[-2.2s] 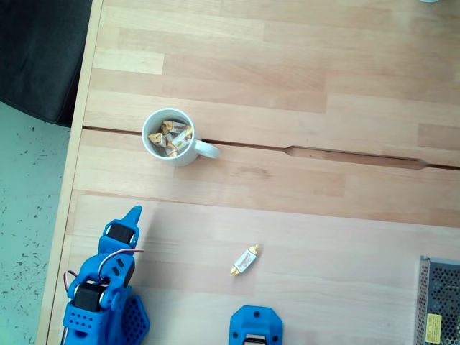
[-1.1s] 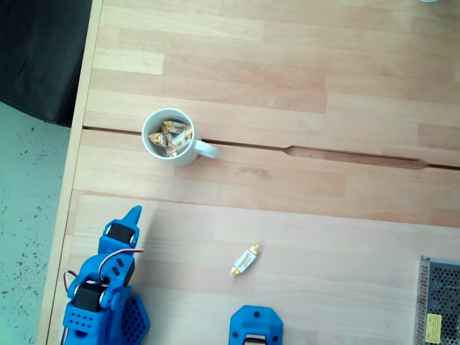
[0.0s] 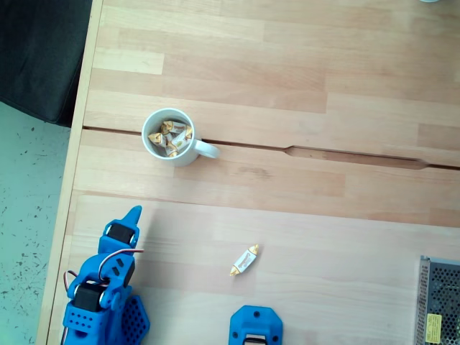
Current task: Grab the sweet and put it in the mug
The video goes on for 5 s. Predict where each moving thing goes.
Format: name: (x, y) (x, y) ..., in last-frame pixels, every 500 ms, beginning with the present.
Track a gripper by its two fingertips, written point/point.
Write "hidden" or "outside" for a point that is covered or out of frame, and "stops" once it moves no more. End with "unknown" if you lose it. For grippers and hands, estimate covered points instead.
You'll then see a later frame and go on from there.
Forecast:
blue robot gripper: (138, 208)/(140, 206) (133, 211)/(135, 209) (138, 213)/(141, 211) (165, 241)/(168, 240) (182, 256)/(185, 256) (197, 258)/(201, 259) (212, 254)/(217, 255) (227, 262)/(234, 265) (234, 265)/(244, 274) (237, 259)/(251, 271) (237, 257)/(252, 270)

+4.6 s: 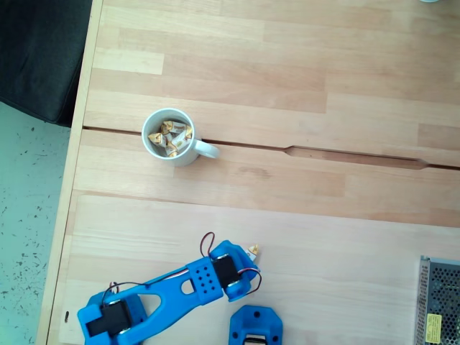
white and gold wrapped sweet: (244, 260) (244, 260) (245, 261) (247, 262) (248, 262) (248, 262) (246, 261) (238, 240) (201, 187) (176, 145) (164, 125)
blue robot gripper: (237, 257)/(252, 270) (237, 257)/(252, 270) (239, 256)/(255, 270) (244, 256)/(261, 268) (246, 256)/(257, 266) (247, 257)/(254, 265) (246, 255)/(254, 262) (236, 236)/(248, 243) (196, 189)/(210, 191) (171, 149)/(187, 147) (159, 129)/(174, 125)

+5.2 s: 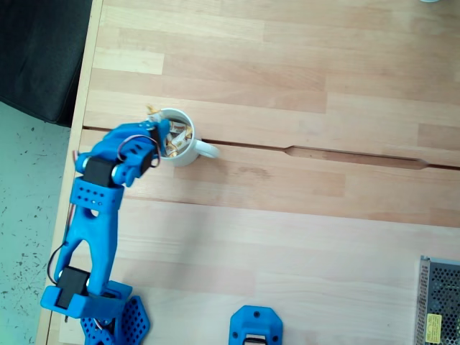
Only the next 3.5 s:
white and gold wrapped sweet: (157, 121) (163, 128) (169, 135) stops
blue robot gripper: (152, 125)/(167, 120) (151, 125)/(169, 119) (149, 124)/(170, 118) (146, 132)/(154, 130) (137, 151)/(142, 150) (136, 175)/(141, 175) (138, 201)/(142, 201) (139, 226)/(144, 226)

